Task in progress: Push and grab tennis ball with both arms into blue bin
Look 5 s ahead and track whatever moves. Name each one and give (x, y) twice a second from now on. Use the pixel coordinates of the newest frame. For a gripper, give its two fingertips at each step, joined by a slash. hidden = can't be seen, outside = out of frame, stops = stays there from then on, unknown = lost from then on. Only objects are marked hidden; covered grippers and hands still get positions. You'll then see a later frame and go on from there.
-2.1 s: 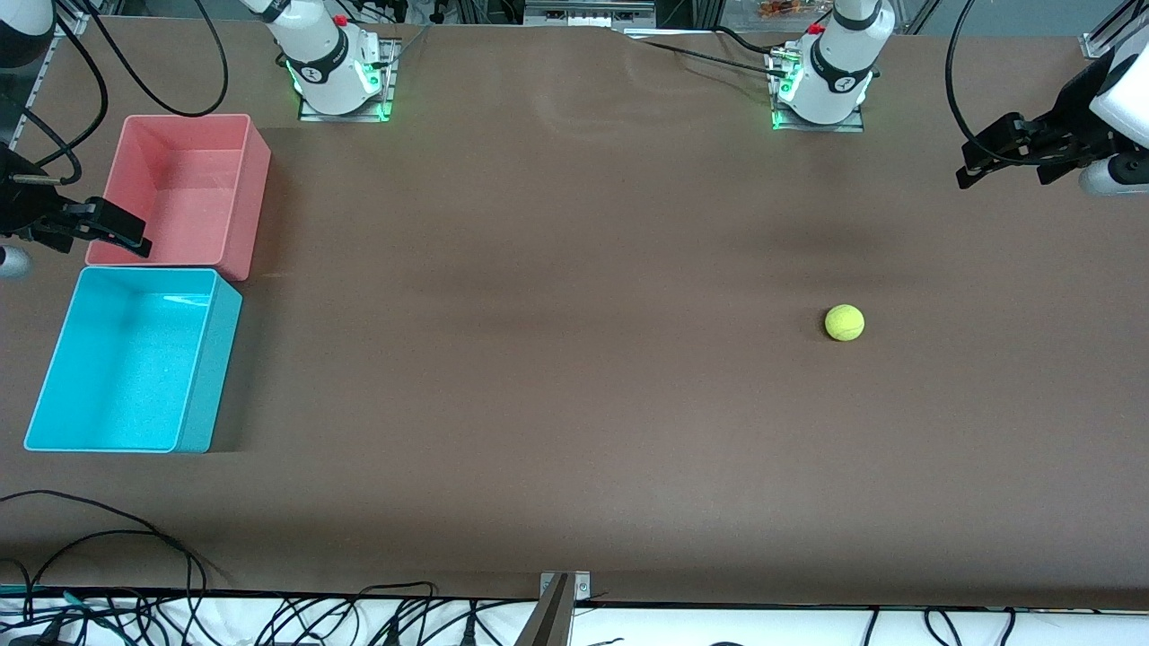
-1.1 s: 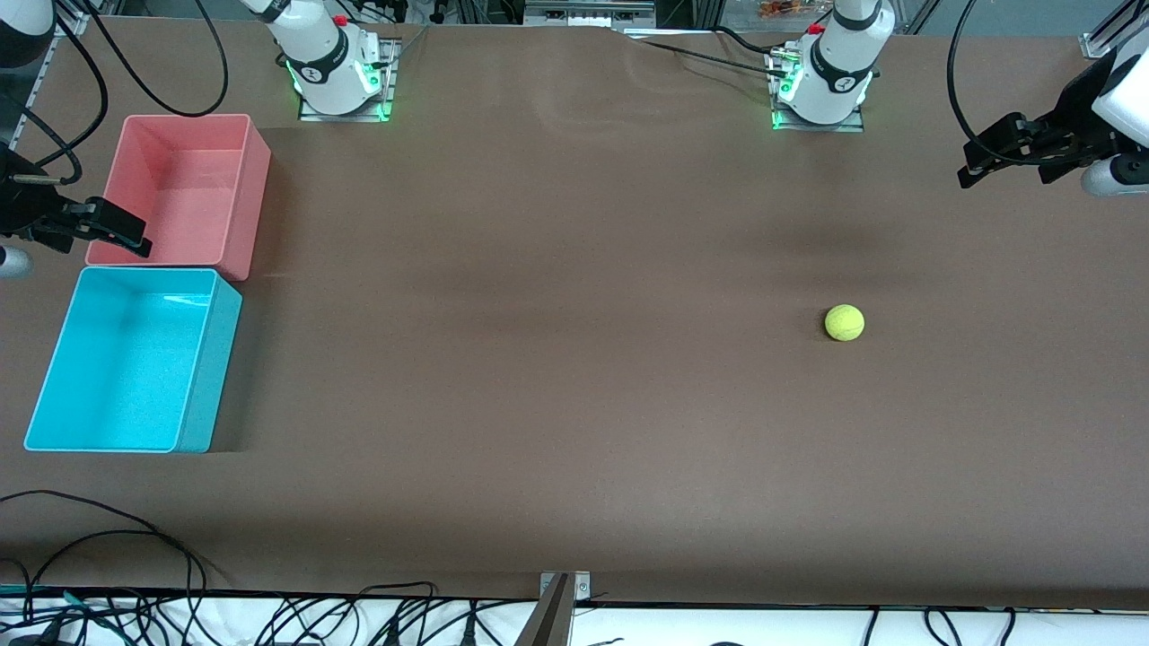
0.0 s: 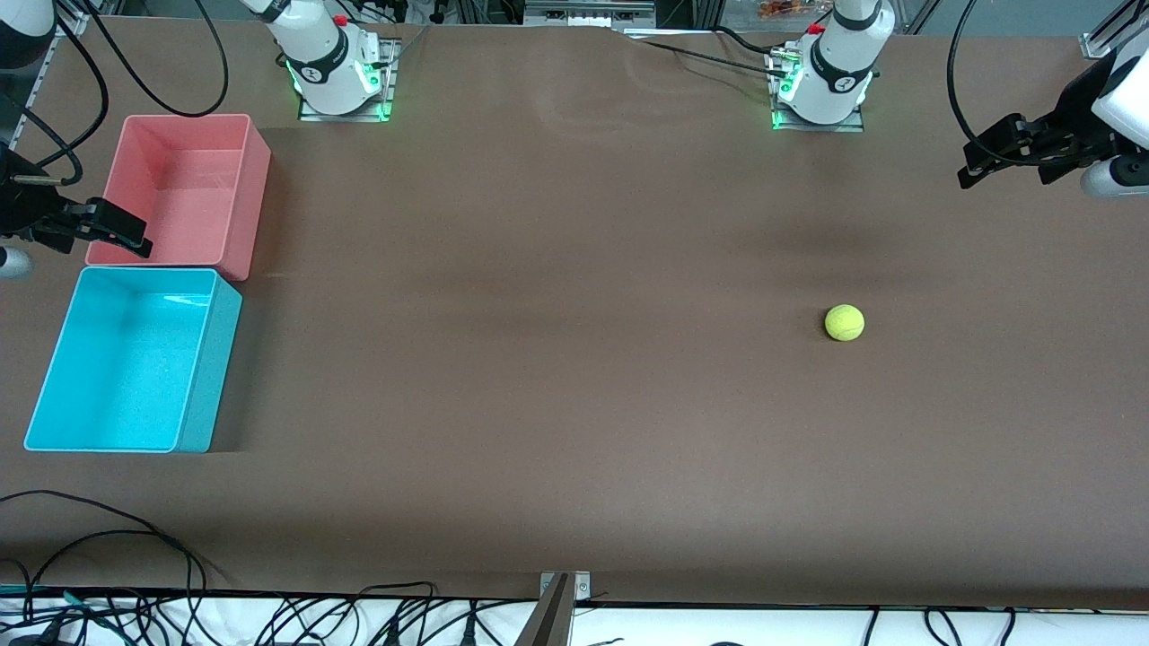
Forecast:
robot's left gripper: (965, 179)/(1038, 175) (963, 181)/(1037, 177) (967, 185)/(1040, 180) (968, 198)/(1040, 193) (963, 210)/(1033, 204) (956, 219)/(1023, 213) (955, 244)/(1017, 236) (920, 287)/(976, 280) (887, 305)/(938, 299) (869, 295)/(917, 300) (873, 298)/(896, 311)
robot's right gripper: (74, 247)/(146, 251) (74, 247)/(146, 251) (89, 248)/(161, 250) (103, 249)/(175, 249) stops

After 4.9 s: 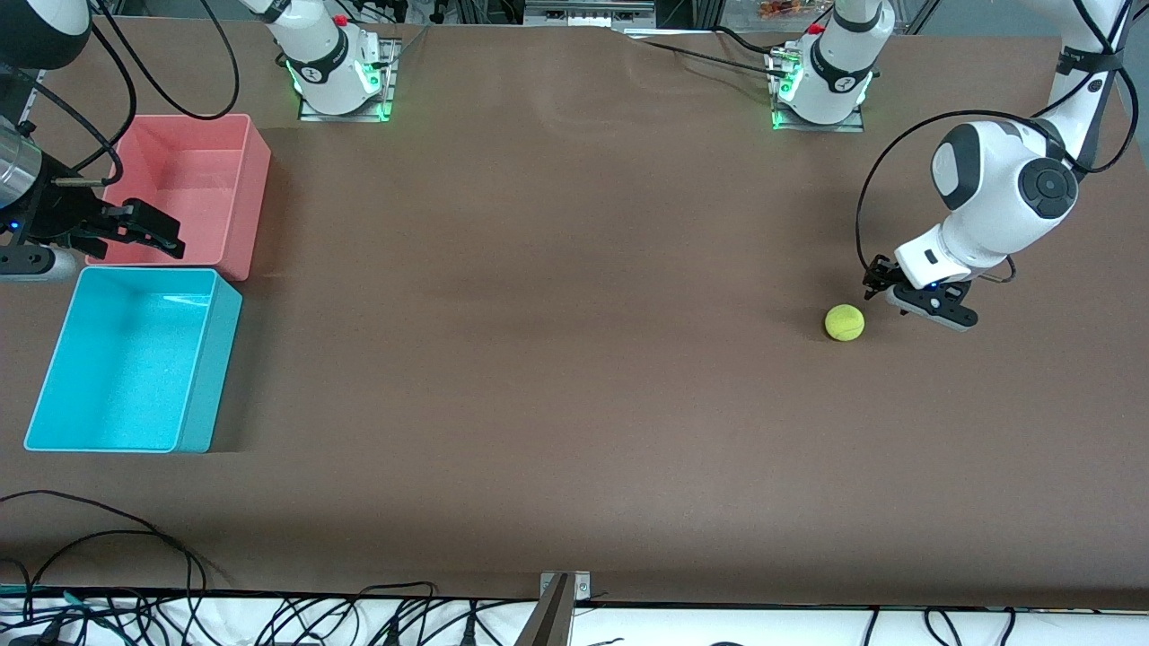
yellow tennis ball: (844, 323) (844, 323) (844, 323) (844, 323) (844, 323) (844, 323) (776, 325) (701, 326) (591, 323) (498, 316) (428, 306)
robot's left gripper: (870, 295)/(902, 309) (880, 303)/(880, 304) (876, 303)/(876, 304) (882, 312)/(882, 313) (879, 323)/(879, 324) (871, 328)/(871, 328) (832, 331)/(832, 331) (779, 331)/(779, 331) (783, 332)/(783, 333) (797, 333)/(802, 342) (847, 319)/(864, 340)
robot's right gripper: (107, 252)/(178, 252) (94, 253)/(165, 252) (96, 254)/(166, 253) (97, 259)/(166, 259) (93, 261)/(161, 261) (95, 265)/(163, 264) (96, 266)/(165, 264) (97, 269)/(165, 267) (114, 277)/(182, 273) (168, 298)/(234, 289) (252, 317)/(312, 303)

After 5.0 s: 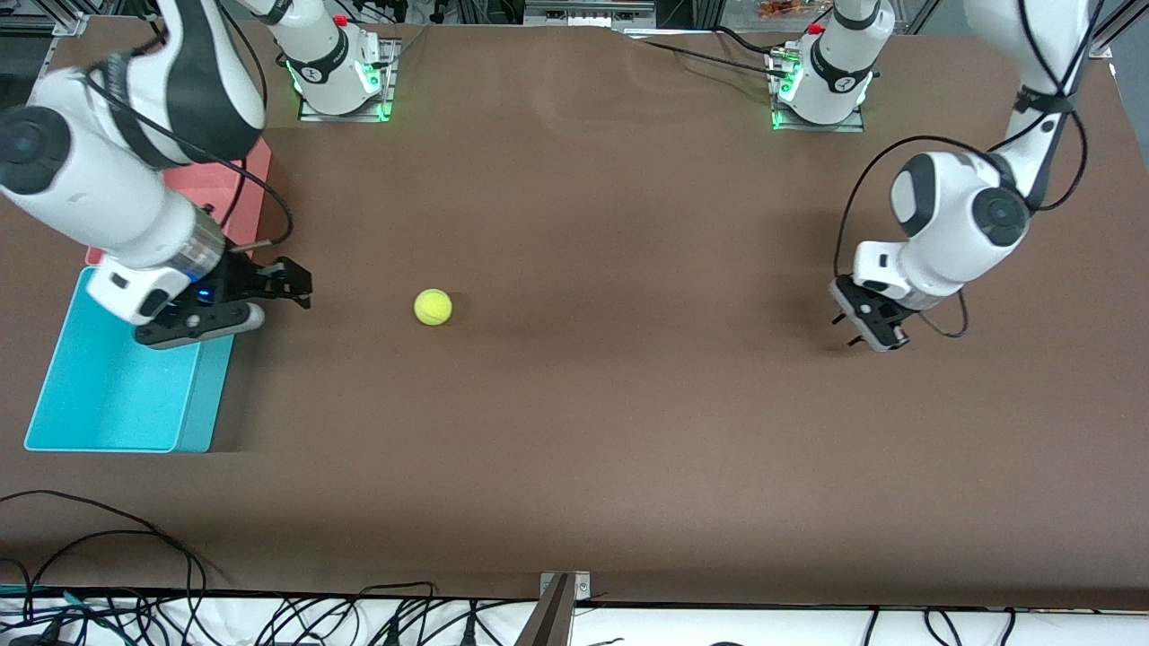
yellow tennis ball: (433, 307) (378, 297) (341, 291) hidden hidden hidden (278, 269) (281, 268) (267, 278) (204, 296) (161, 312)
robot's left gripper: (842, 321)/(857, 341) (875, 288)/(912, 328) (914, 281)/(958, 319) (962, 251)/(1016, 288) (986, 225)/(1045, 262) (996, 196)/(1060, 228) (981, 166)/(1055, 186) (976, 144)/(1055, 148) (974, 164)/(1047, 168) (967, 176)/(1038, 174) (967, 175)/(1038, 174)
robot's right gripper: (246, 316)/(307, 302) (291, 312)/(347, 296) (300, 310)/(353, 294) (296, 304)/(342, 281) (270, 299)/(307, 266) (278, 289)/(304, 251) (265, 292)/(285, 252) (271, 280)/(284, 252) (260, 292)/(275, 263) (187, 313)/(208, 280) (136, 328)/(158, 296)

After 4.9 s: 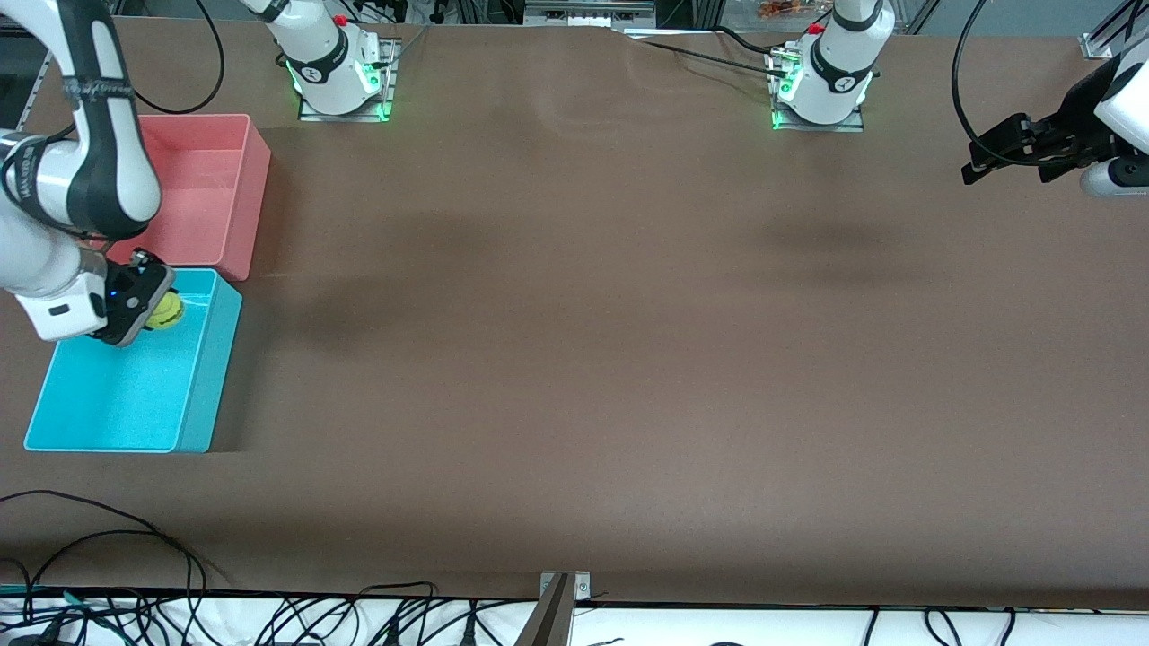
robot's right gripper: (147, 325)/(169, 293) (127, 350)/(144, 318) (149, 346)/(163, 317) (149, 351)/(166, 312) (132, 355)/(153, 306) (138, 320)/(183, 274) (160, 288)/(221, 262) (140, 271)/(209, 254) (86, 250)/(162, 240) (88, 247)/(161, 239) (75, 240)/(146, 235)

